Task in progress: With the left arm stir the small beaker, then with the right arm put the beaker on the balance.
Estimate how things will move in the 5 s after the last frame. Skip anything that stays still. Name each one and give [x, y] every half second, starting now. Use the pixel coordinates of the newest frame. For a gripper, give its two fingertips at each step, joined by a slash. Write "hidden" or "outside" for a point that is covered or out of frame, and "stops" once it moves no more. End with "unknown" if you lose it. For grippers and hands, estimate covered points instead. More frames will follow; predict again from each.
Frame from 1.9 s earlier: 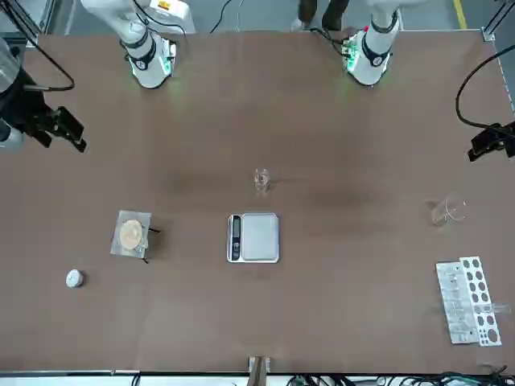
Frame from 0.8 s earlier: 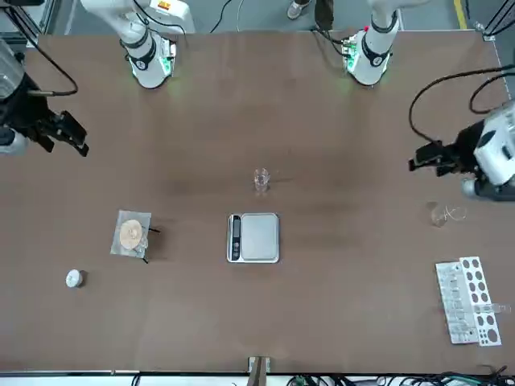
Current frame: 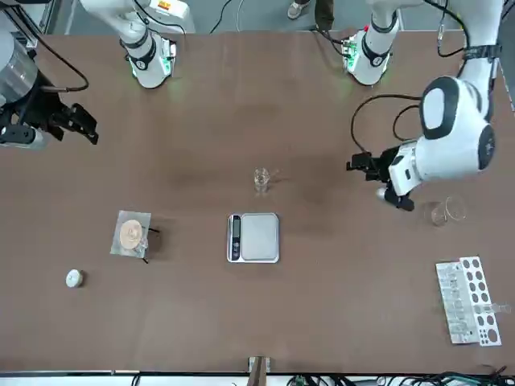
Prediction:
left gripper: [96, 144]/[61, 140] [93, 148]/[58, 144] [90, 151]/[55, 147] [88, 154]/[53, 149] [86, 157]/[51, 152] stops
right gripper: [348, 170]/[347, 163] [316, 173]/[316, 165] [289, 175]/[289, 167] [280, 175]/[279, 169] [272, 175]/[269, 170] [275, 175]/[269, 170] [278, 175]/[269, 170] [278, 176]/[270, 172] stops

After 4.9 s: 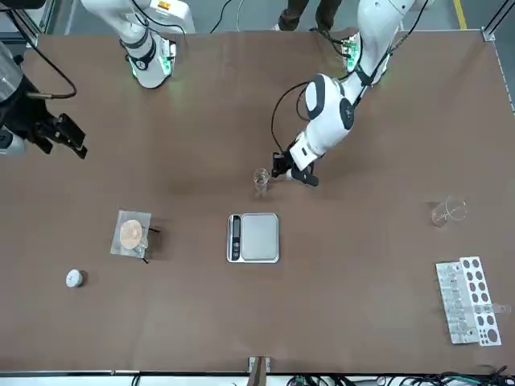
glass stirring rod: [268, 179] [268, 178] [267, 177] [266, 177] [266, 178] [267, 179] [270, 180] [274, 180] [274, 175] [274, 170] [267, 165]
right gripper: [274, 177]/[272, 175] [274, 177]/[271, 175] [273, 176]/[270, 175] [272, 176]/[270, 174] [274, 176]/[271, 175] [275, 177]/[272, 176] [278, 178]/[276, 177] [282, 178]/[280, 177] [282, 173]/[279, 172] [282, 167]/[278, 166] [274, 162]/[270, 161]

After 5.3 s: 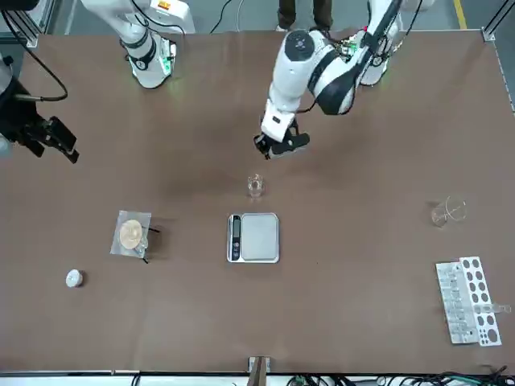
glass stirring rod: [263, 162] [256, 167] [255, 173] [256, 176] [255, 177] [254, 178] [254, 178] [254, 178] [253, 181] stops
right gripper: [269, 158]/[266, 158] [258, 162]/[255, 161] [257, 167]/[253, 166] [257, 171]/[254, 170] [255, 172]/[252, 171] [255, 173]/[252, 172] [255, 173]/[252, 172] [255, 172]/[252, 171] [253, 176]/[250, 175] stops

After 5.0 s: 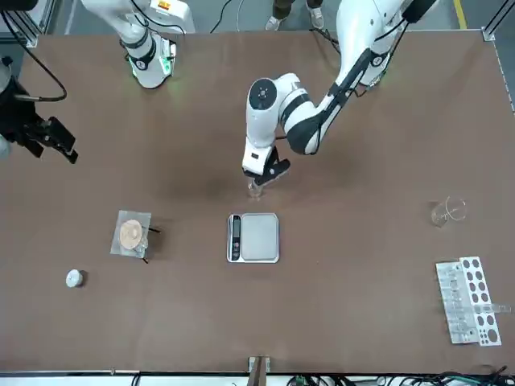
glass stirring rod: [256, 183] [254, 182] [254, 180] [254, 180] [253, 180] [253, 180] [253, 181] [253, 181] [253, 175] [255, 166] [297, 172]
right gripper: [257, 179]/[253, 178] [254, 177]/[251, 176] [254, 175]/[251, 174] [253, 174]/[250, 173] [252, 174]/[249, 173] [252, 174]/[249, 173] [253, 175]/[249, 174] [252, 175]/[249, 175] [252, 169]/[249, 169] [255, 160]/[251, 159] [297, 167]/[294, 166]

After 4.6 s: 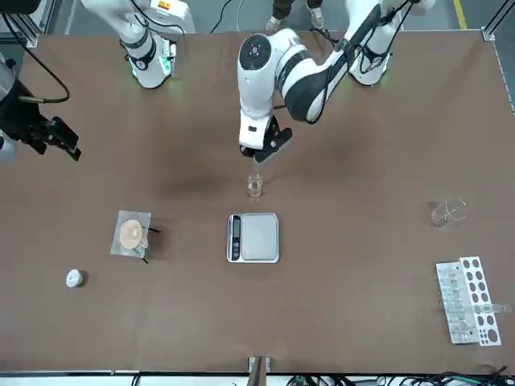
glass stirring rod: [255, 164] [308, 174] [360, 184] [416, 192] [466, 198] [479, 202] [474, 204] [467, 206] [461, 208] [457, 210] [455, 211]
left gripper: [77, 160]/[43, 154] [81, 158]/[46, 152] [84, 155]/[49, 151] [90, 152]/[55, 151] [104, 146]/[70, 160] [117, 148]/[87, 174] [137, 157]/[112, 189] [160, 170]/[141, 205] [184, 182]/[171, 221] [198, 183]/[189, 221] [208, 179]/[201, 215]
right gripper: [255, 158]/[252, 157] [308, 170]/[305, 168] [361, 182]/[358, 180] [418, 192]/[415, 190] [473, 198]/[471, 194] [488, 202]/[486, 198] [483, 203]/[481, 199] [476, 205]/[474, 201] [470, 206]/[467, 203] [466, 208]/[464, 205] [464, 209]/[463, 206]

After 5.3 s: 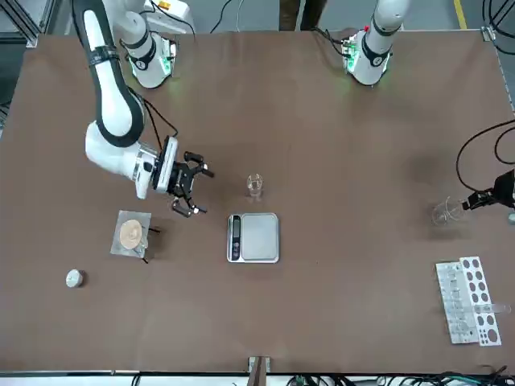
left gripper: [214, 176]/[207, 212] [224, 168]/[217, 202] [226, 167]/[219, 200] [229, 166]/[221, 197] [232, 164]/[225, 194] [236, 165]/[229, 194] [240, 166]/[233, 195] [244, 168]/[237, 196] [247, 169]/[241, 197] stops
right gripper: [464, 210]/[463, 205] [492, 199]/[488, 192] [477, 191]/[475, 184] [460, 184]/[458, 176] [444, 177]/[442, 169] [441, 175]/[439, 166] [438, 172]/[436, 164] [435, 168]/[434, 160] [435, 162]/[434, 153] stops

